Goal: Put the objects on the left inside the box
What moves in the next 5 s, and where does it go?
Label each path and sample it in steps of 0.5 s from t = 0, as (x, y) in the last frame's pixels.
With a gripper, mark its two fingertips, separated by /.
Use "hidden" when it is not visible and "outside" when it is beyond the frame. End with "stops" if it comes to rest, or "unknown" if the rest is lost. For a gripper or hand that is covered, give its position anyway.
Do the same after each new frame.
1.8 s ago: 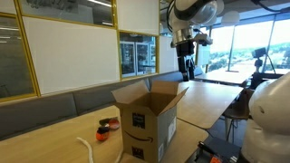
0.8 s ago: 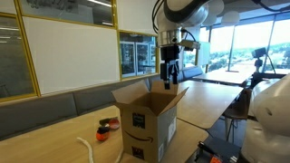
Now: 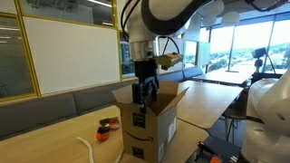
open cardboard box: (149, 121) (149, 121) (150, 121) (151, 119) (152, 117) stops
gripper: (154, 102)/(144, 113) (146, 125)/(133, 139) (145, 144)/(132, 158) (145, 152)/outside outside outside outside outside outside outside outside

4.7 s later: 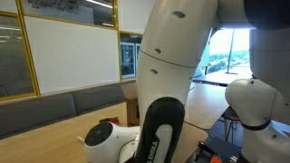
gripper: outside outside outside outside outside outside outside outside (114, 136)/(98, 147) (117, 107)/(100, 116) (131, 78)/(116, 84)

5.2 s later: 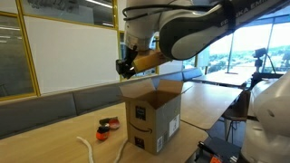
gripper: (138, 71)/(125, 76) (157, 71)/(145, 74) (165, 82)/(155, 83) (165, 97)/(154, 98) (162, 99)/(150, 99) (155, 95)/(142, 97) (142, 90)/(128, 93) (130, 101)/(113, 106) (128, 123)/(111, 131) (126, 146)/(112, 160) (119, 161)/outside

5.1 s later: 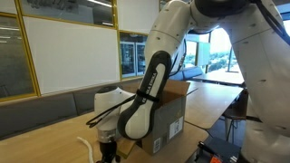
white rope: (102, 155) (102, 155) (102, 155) (101, 153) (101, 152) (101, 150) (101, 144) (111, 129) (121, 106) (138, 90) (154, 74)
gripper: (118, 161)/outside outside outside (111, 161)/outside (111, 161)/outside (112, 161)/outside (113, 149)/(112, 152) (112, 121)/(111, 122) (119, 84)/(117, 85) (138, 54)/(136, 54) (156, 48)/(154, 48)

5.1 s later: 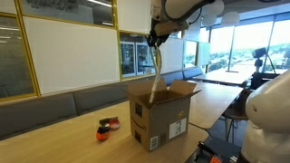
white rope: (156, 72) (163, 85) (169, 98) hidden hidden hidden hidden hidden hidden hidden hidden
gripper: (157, 49)/(155, 50) (164, 65)/(162, 66) (170, 79)/(168, 80) (168, 92)/(167, 92) (171, 100)/(167, 100) (173, 98)/(162, 100) (163, 90)/(150, 93) (149, 86)/(137, 89) (137, 91)/(123, 98) (128, 106)/(112, 115) (131, 124)/(117, 134)

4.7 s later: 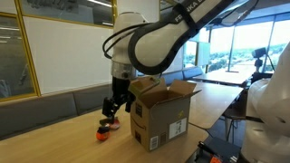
open cardboard box: (160, 114) (160, 114) (160, 112) (160, 108) (160, 106) (164, 102) stops
gripper: (127, 112)/(112, 122) (133, 130)/(119, 139) (141, 140)/(128, 149) (145, 128)/(135, 136) (150, 117)/(140, 125) (157, 111)/(147, 117) (156, 109)/(147, 115) (144, 101)/(133, 107) (131, 110)/(118, 117) (128, 122)/(114, 129) (124, 125)/(110, 129)

